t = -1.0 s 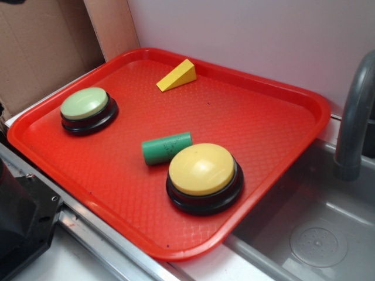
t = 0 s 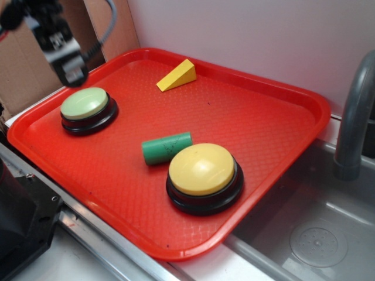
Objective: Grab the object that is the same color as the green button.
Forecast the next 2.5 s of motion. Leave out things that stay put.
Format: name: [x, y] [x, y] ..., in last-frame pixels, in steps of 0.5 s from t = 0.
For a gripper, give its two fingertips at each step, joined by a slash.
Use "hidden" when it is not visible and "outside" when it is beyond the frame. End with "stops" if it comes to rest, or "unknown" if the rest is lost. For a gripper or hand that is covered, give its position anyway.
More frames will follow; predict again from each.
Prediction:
green cylinder: [167, 148] [167, 148] [168, 147] [169, 143] [165, 129] [152, 68]
robot's right gripper: [65, 52]/[82, 76] [129, 102]/[138, 136] [157, 132]/[163, 165] [158, 140]/[163, 166] [151, 129]/[155, 148] [120, 61]/[137, 70]

